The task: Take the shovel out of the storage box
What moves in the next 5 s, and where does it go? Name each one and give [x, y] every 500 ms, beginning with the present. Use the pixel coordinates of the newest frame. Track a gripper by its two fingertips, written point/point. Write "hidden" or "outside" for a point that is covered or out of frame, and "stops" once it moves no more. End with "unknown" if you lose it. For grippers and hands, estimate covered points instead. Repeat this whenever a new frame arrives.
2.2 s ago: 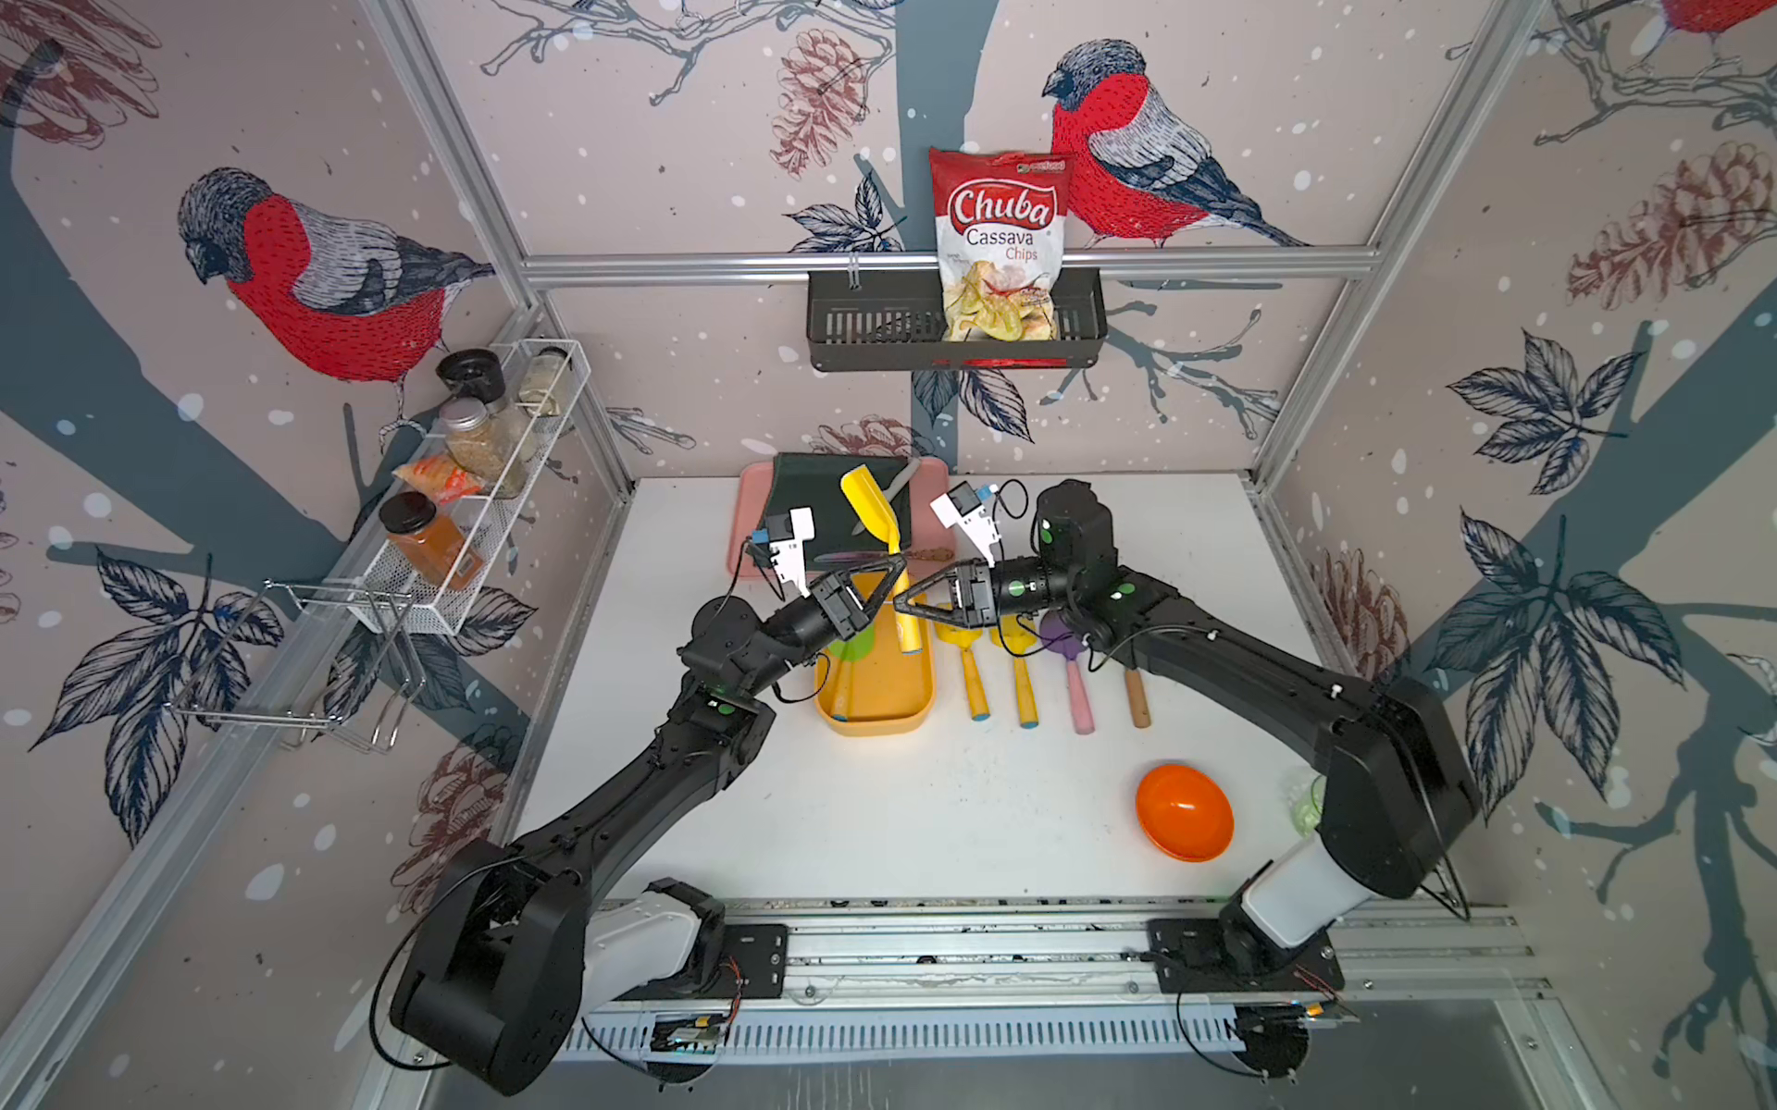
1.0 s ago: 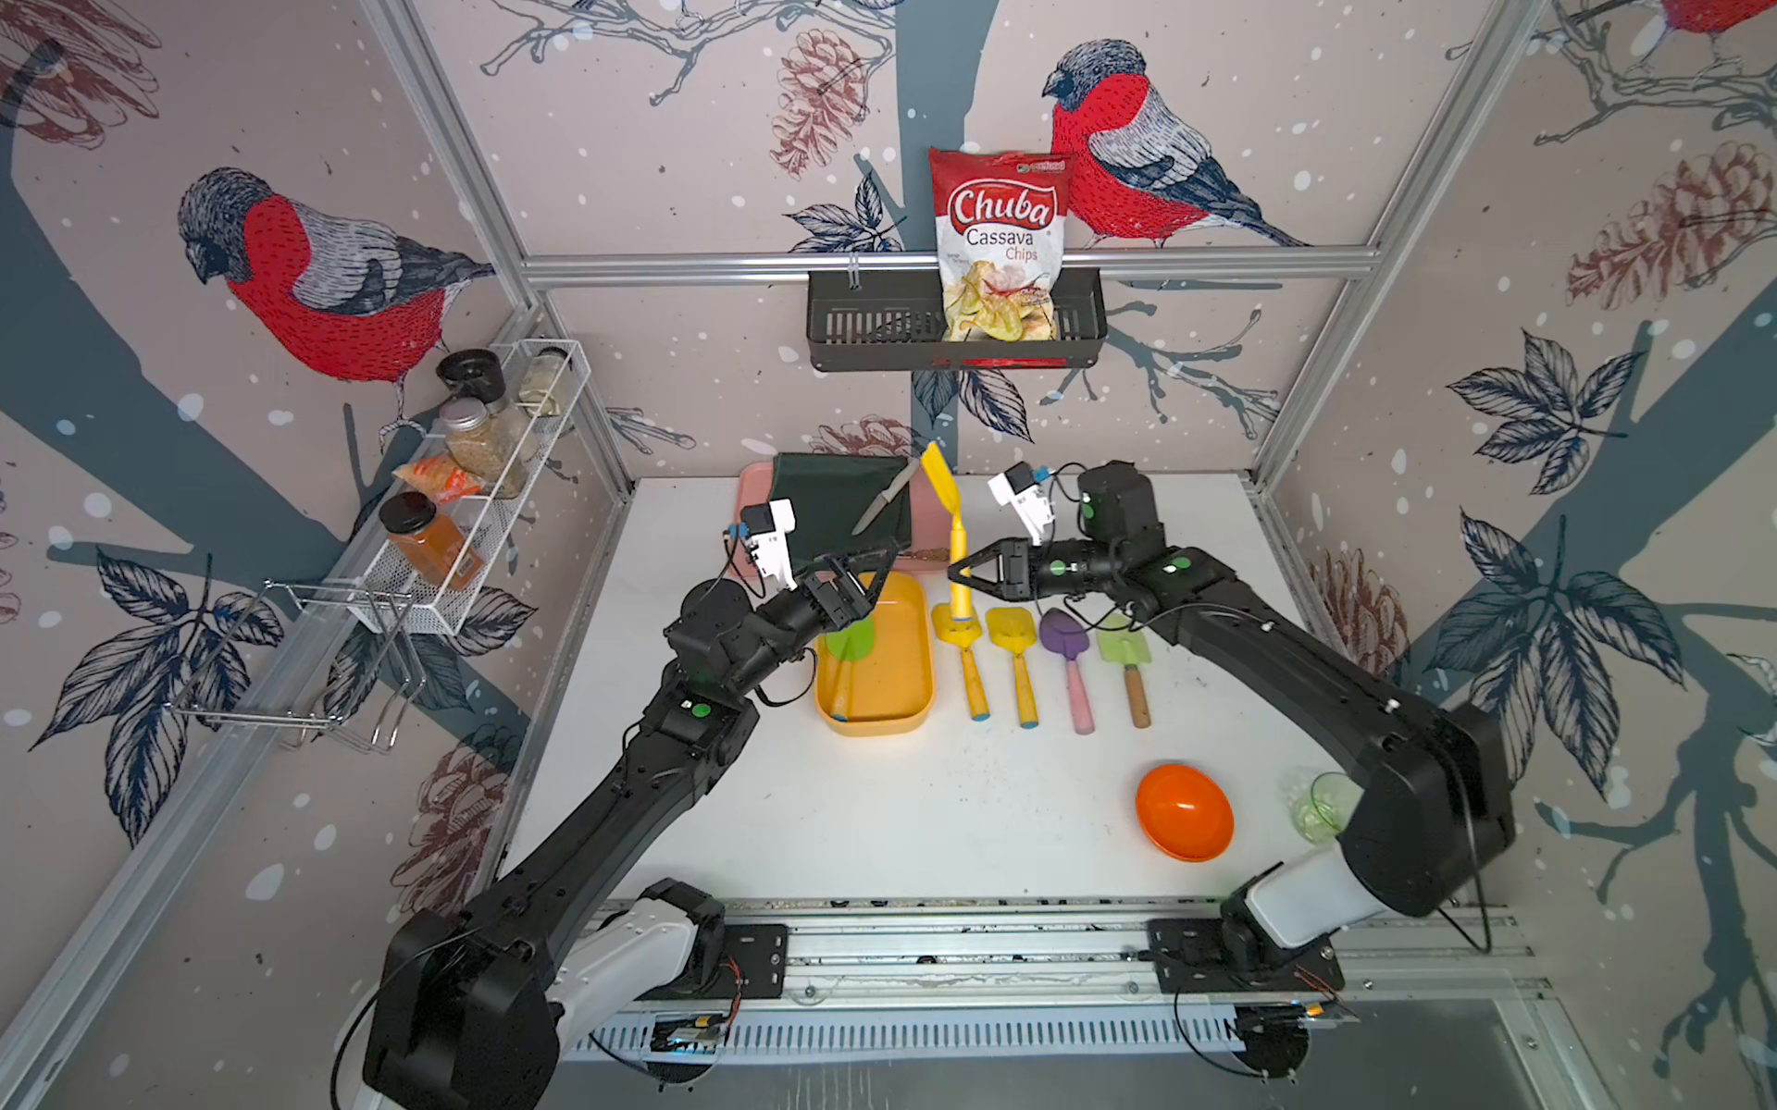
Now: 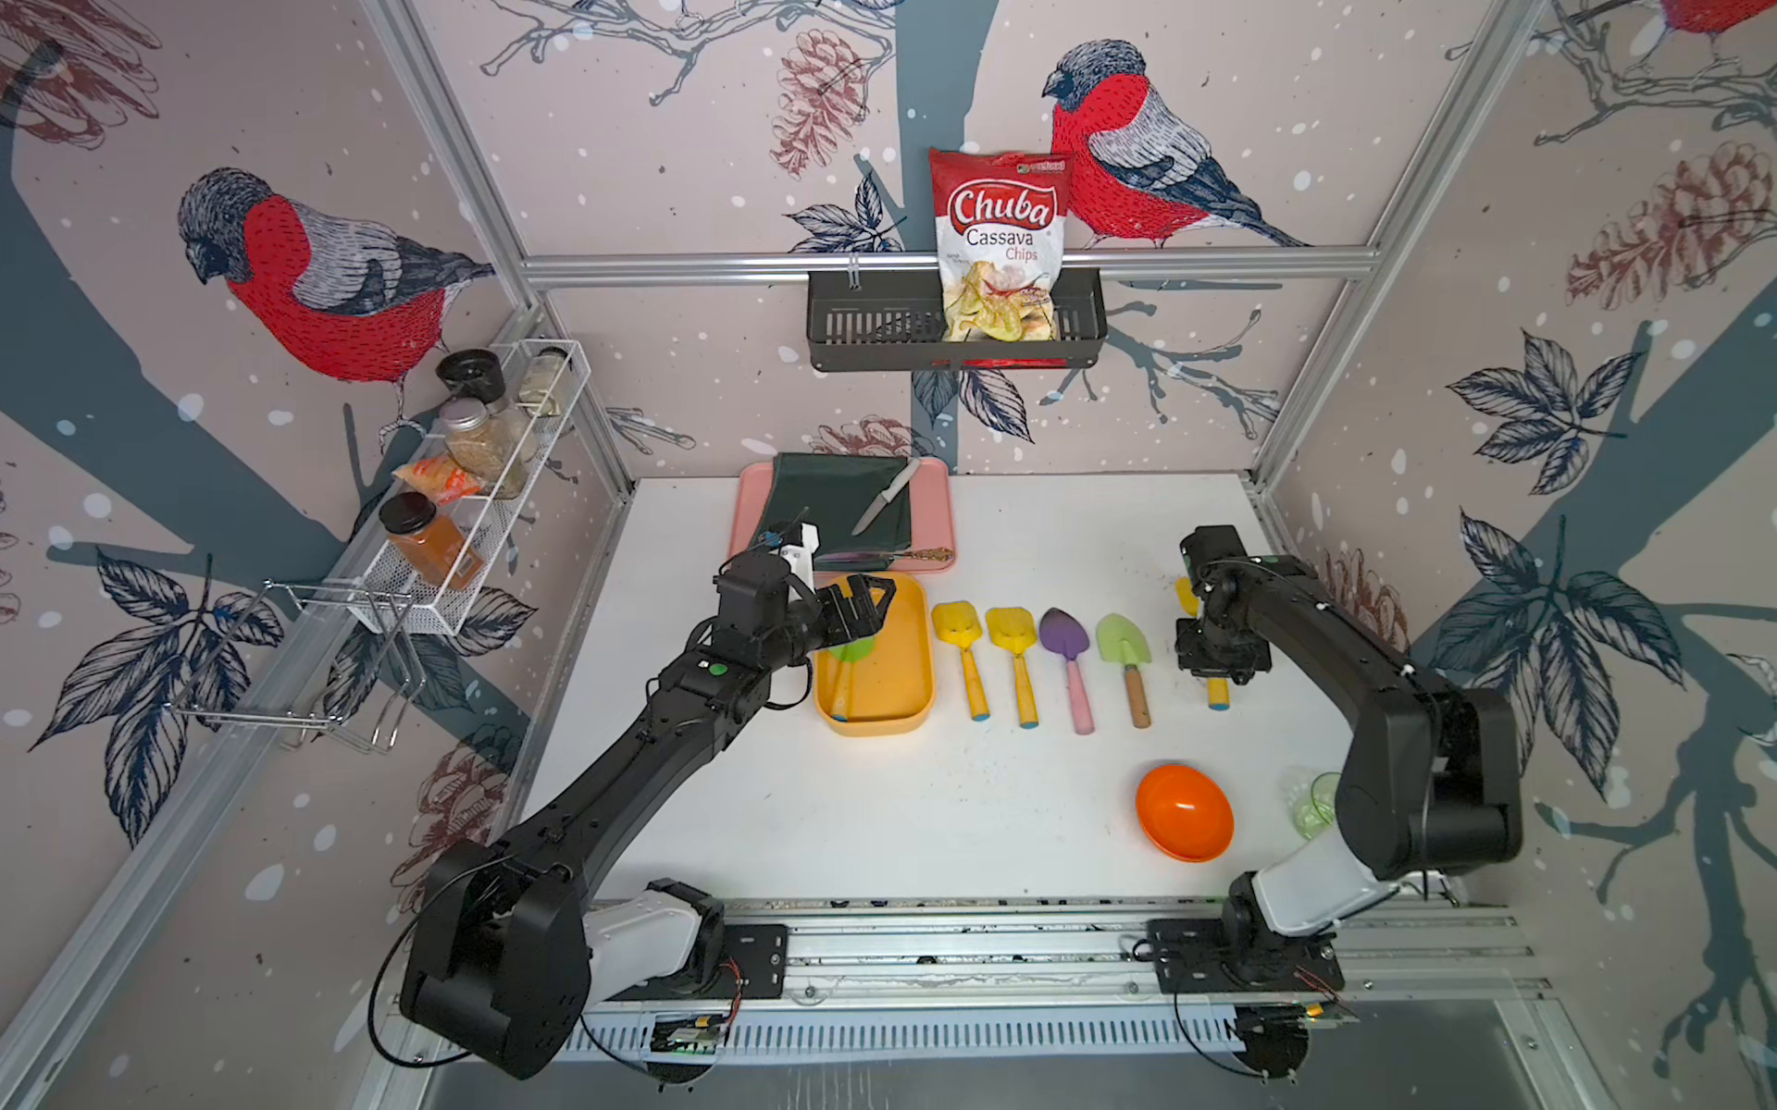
yellow toy shovel: [1202, 641] [1183, 674] stops
green shovel with yellow handle: [847, 663] [847, 663] [847, 663] [847, 663] [847, 663] [847, 663] [850, 663] [867, 653] [886, 609] [902, 548] [906, 527]
robot's left gripper: [840, 599]/[892, 586] [835, 604]/[885, 590] [839, 608]/[889, 595] [838, 616]/[889, 601] [842, 643]/[893, 640] [835, 678]/[883, 678] [827, 686]/[874, 688] [858, 681]/[867, 681] [884, 620]/[898, 618] [925, 554]/[932, 552] [929, 549]/[933, 547]
robot's right gripper: [1203, 671]/[1222, 672] [1185, 704]/[1204, 704] [1186, 707]/[1205, 707] [1180, 702]/[1207, 702] [1178, 608]/[1210, 610] [1137, 601]/[1168, 601] [1116, 599]/[1146, 599] [1103, 605]/[1132, 606] [1041, 610]/[1064, 608] [957, 598]/[967, 590] [921, 585]/[925, 578]

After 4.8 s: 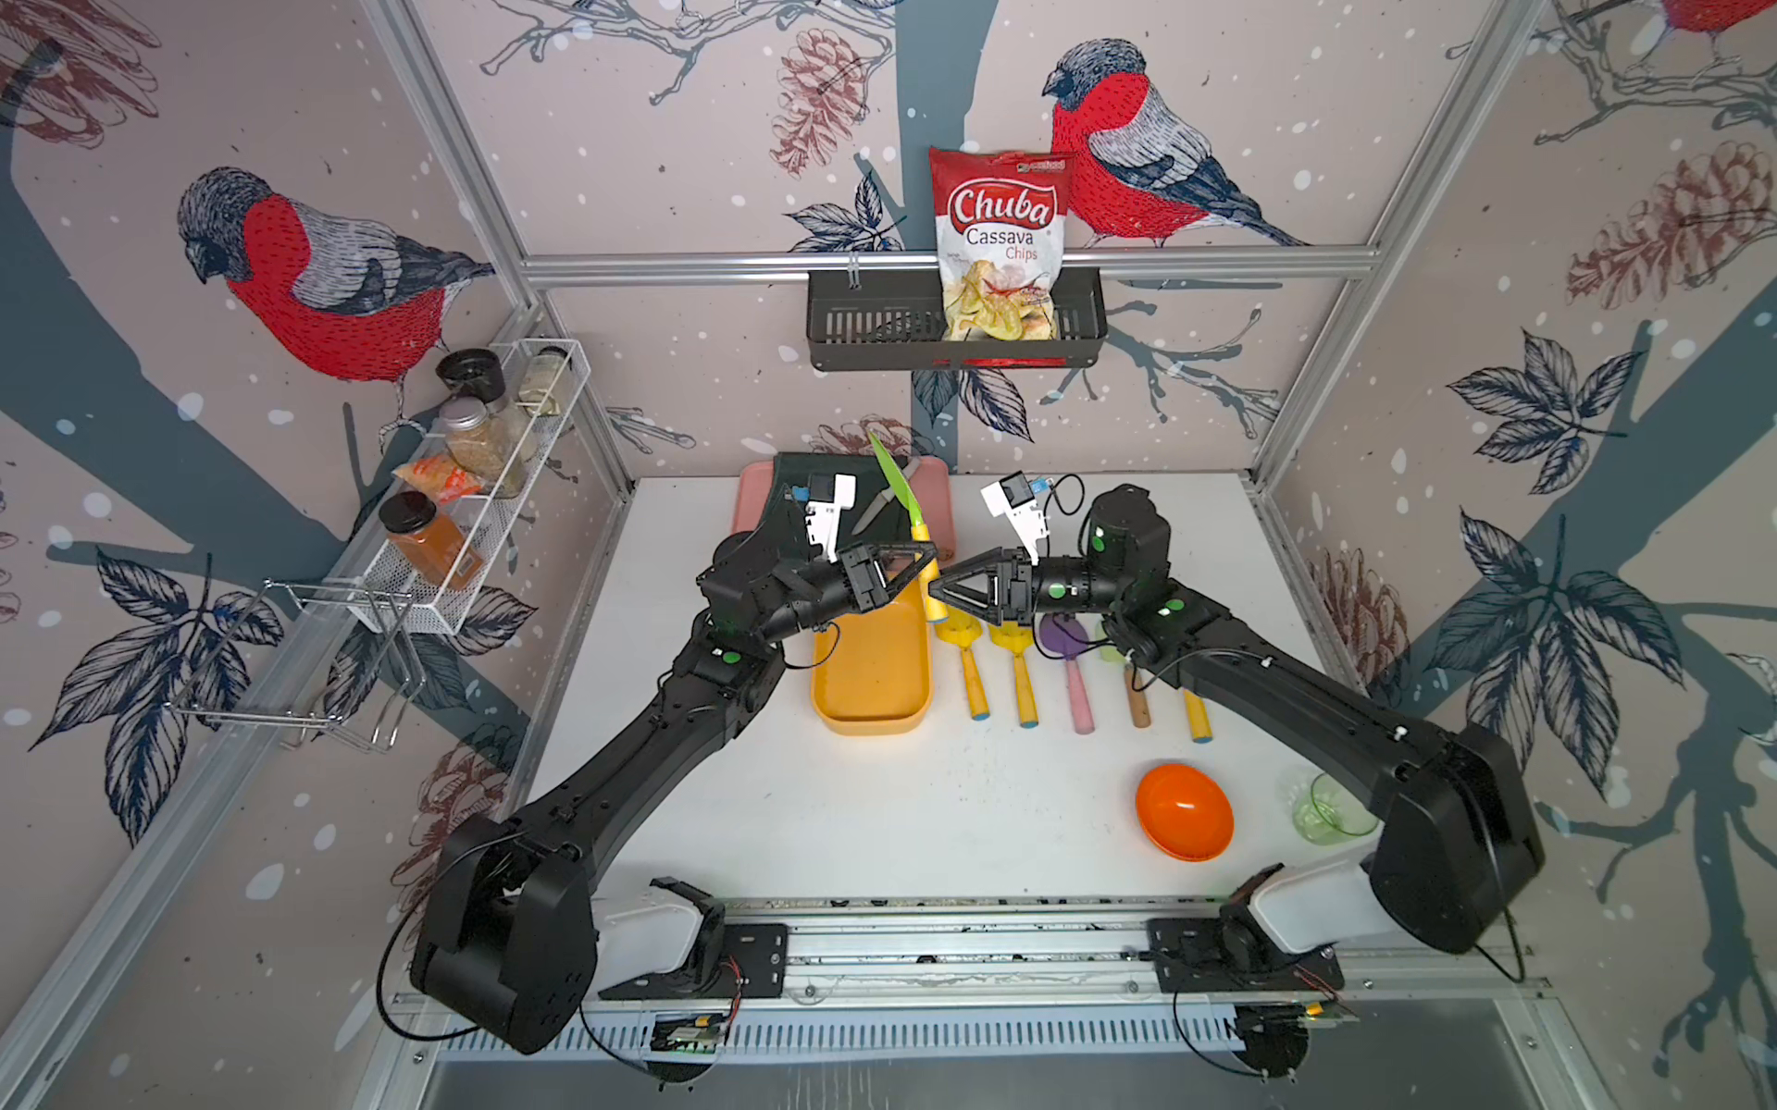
green shovel with yellow handle: [908, 527] [902, 527] [1039, 523] [1192, 573] [1254, 641] [1241, 668] [1227, 674] stops
robot's left gripper: [929, 550]/[933, 549] [928, 554]/[932, 553] [894, 549]/[926, 541] [848, 582]/[900, 573] [833, 587]/[885, 581] [832, 587]/[885, 581] [829, 587]/[883, 582] [818, 587]/[874, 583] [708, 619]/[779, 609] [663, 659]/[732, 645] [680, 622]/[746, 613]
robot's right gripper: [930, 589]/[935, 580] [916, 583]/[918, 581] [980, 565]/[990, 562] [1217, 613]/[1237, 615] [1257, 685]/[1277, 687] [1231, 705]/[1249, 706] [1227, 709]/[1251, 710] [1232, 665]/[1268, 667] [1155, 614]/[1225, 616] [1182, 628]/[1248, 643] [1178, 609]/[1244, 624]

